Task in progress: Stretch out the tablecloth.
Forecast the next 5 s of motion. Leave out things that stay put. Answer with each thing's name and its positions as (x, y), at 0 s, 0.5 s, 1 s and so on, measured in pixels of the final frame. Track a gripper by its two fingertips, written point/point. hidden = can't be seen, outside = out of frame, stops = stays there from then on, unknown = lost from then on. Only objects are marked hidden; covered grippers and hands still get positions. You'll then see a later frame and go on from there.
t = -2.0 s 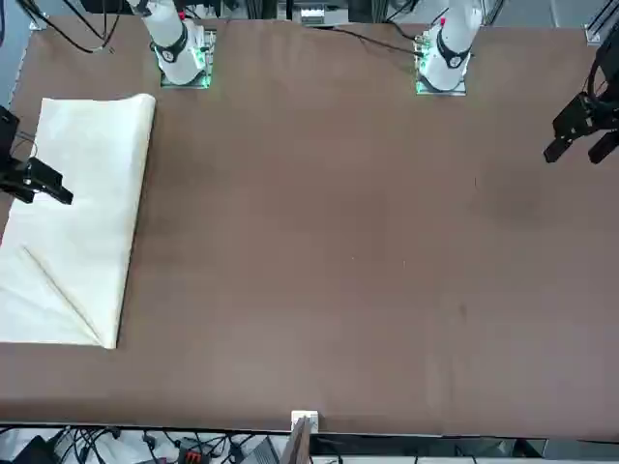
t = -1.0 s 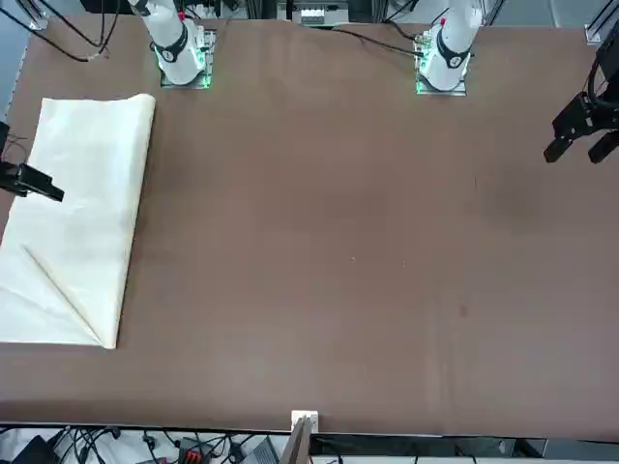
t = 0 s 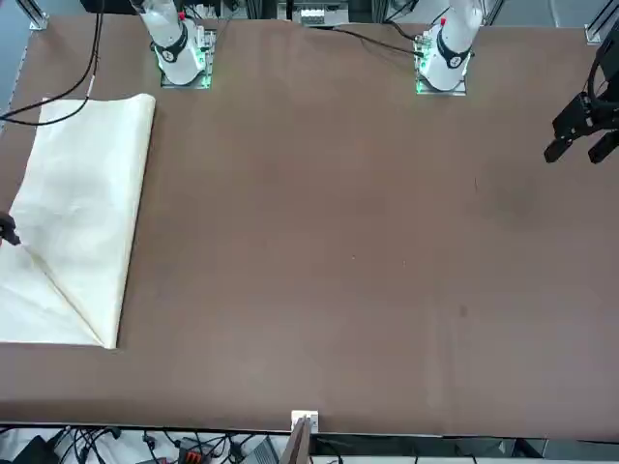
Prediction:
left gripper: (18, 242)/(8, 240) (22, 250)/(1, 268) (27, 246)/(2, 273) (22, 233)/(0, 261) (34, 234)/(14, 262) (36, 240)/(18, 264) (31, 248)/(21, 262) (29, 255)/(24, 262) (42, 260)/(37, 268) (77, 268)/(72, 274) (114, 273)/(111, 277)

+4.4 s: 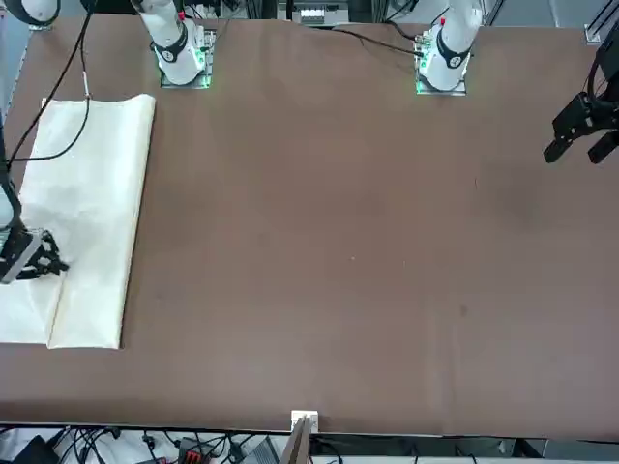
white tablecloth: (76, 227) (79, 228) (83, 229) (87, 231) (92, 233) (100, 234) (108, 234) (114, 234) (118, 234) (122, 234) (128, 234)
left gripper: (68, 267)/(62, 273) (105, 271)/(101, 276) (142, 276)/(140, 280) (172, 282)/(171, 286) (186, 298)/(185, 302) (198, 315)/(197, 319) (207, 325)/(205, 329) (215, 332)/(213, 335) (222, 335)/(221, 339) (230, 339)/(228, 343) (241, 338)/(239, 343)

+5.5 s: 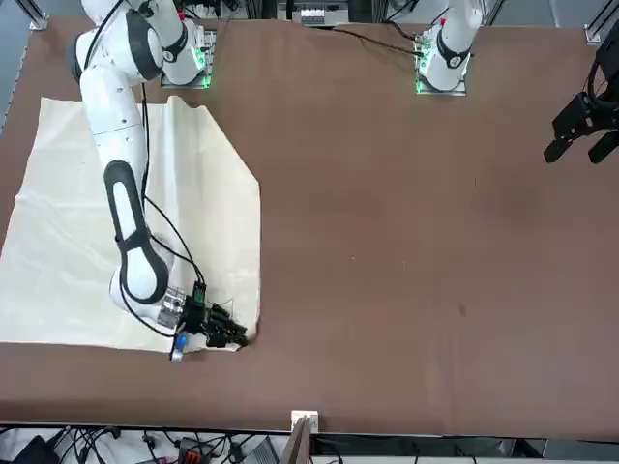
left gripper: (248, 339)/(246, 344) (249, 329)/(249, 346) (248, 327)/(249, 348) (244, 324)/(243, 330) (230, 284)/(229, 289) (235, 244)/(229, 251) (240, 204)/(228, 212) (247, 180)/(228, 187) (256, 172)/(226, 175) (253, 159)/(227, 165) (251, 156)/(227, 163)

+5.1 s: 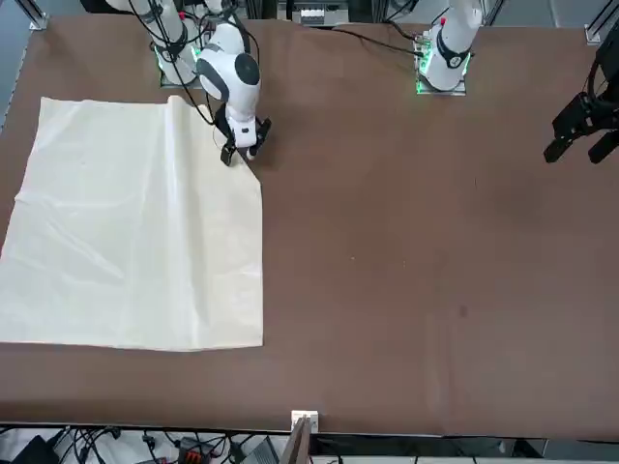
white tablecloth: (132, 234) (132, 234) (132, 234) (128, 236) (122, 240) (118, 242) (115, 243) stops
left gripper: (251, 158)/(227, 164) (251, 160)/(229, 168) (243, 161)/(233, 165) (234, 169)/(228, 171) (214, 183)/(209, 185) (193, 197)/(188, 199) (173, 209)/(169, 212) (158, 219)/(153, 223) (158, 219)/(150, 227) (161, 218)/(148, 230) (167, 229)/(152, 232)

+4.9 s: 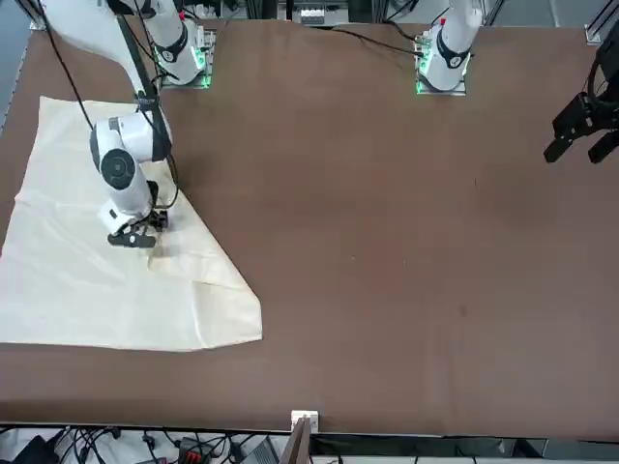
left gripper: (165, 227)/(150, 231) (170, 234)/(157, 237) (167, 234)/(158, 238) (165, 234)/(157, 238) (162, 235)/(156, 238) (160, 234)/(153, 238) (158, 233)/(150, 238) (154, 234)/(144, 239) (149, 234)/(137, 240) (153, 245)/(142, 246) (156, 253)/(145, 253)

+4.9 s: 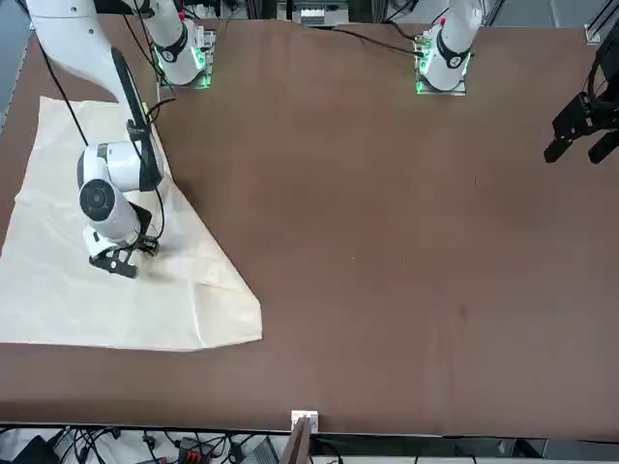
left gripper: (155, 253)/(144, 252) (159, 254)/(149, 255) (156, 254)/(148, 255) (154, 253)/(148, 255) (153, 253)/(148, 255) (151, 253)/(146, 255) (148, 253)/(145, 255) (153, 250)/(150, 253) (161, 244)/(158, 248) (174, 230)/(171, 235) (191, 209)/(188, 215)

